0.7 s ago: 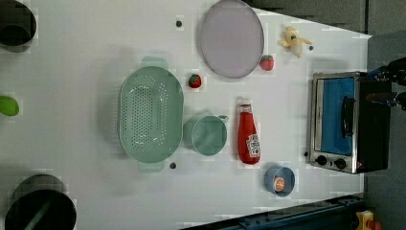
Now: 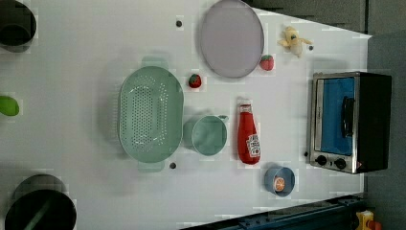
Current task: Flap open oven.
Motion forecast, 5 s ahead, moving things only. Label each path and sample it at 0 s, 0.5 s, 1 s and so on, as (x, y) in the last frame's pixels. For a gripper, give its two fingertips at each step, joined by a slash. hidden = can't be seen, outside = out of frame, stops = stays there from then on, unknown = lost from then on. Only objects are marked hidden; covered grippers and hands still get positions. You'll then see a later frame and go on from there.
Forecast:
blue oven door with black handle: (336, 116) (336, 116) (336, 116) (336, 116) (336, 116) (336, 116) (336, 116) (334, 116) (324, 116) (315, 115) (308, 115)
robot gripper: outside outside (389, 123)/(386, 125) (374, 119)/(372, 121) (356, 120)/(355, 122) (346, 121)/(345, 123) (343, 120)/(342, 123) (338, 118)/(336, 121) (319, 115)/(318, 118) (302, 111)/(301, 114) (288, 107)/(286, 110)

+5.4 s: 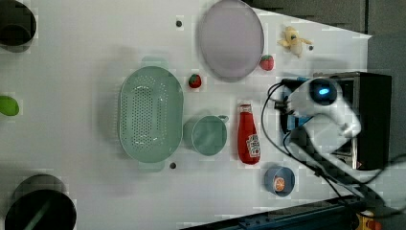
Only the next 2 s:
robot gripper: (278, 104)/(276, 107) (304, 91)/(305, 97) (331, 106)/(332, 111) (358, 120)/(360, 125) (372, 128)/(374, 133)

